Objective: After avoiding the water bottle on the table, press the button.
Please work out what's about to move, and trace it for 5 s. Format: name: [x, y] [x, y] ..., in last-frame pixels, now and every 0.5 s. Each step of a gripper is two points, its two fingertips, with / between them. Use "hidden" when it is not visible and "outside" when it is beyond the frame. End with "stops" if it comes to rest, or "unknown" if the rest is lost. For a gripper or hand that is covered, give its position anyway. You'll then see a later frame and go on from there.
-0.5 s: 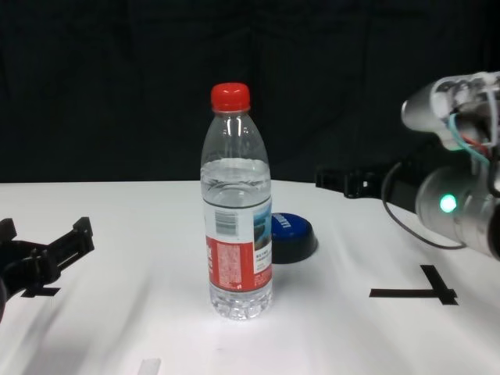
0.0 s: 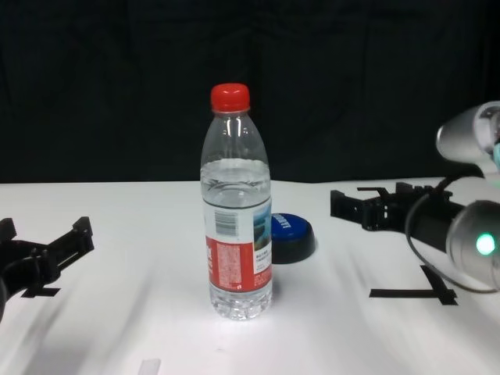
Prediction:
robot's right gripper: [335, 187]/[397, 181] [342, 221]/[407, 216] [340, 244]/[408, 239] [342, 254]/[411, 248] stops

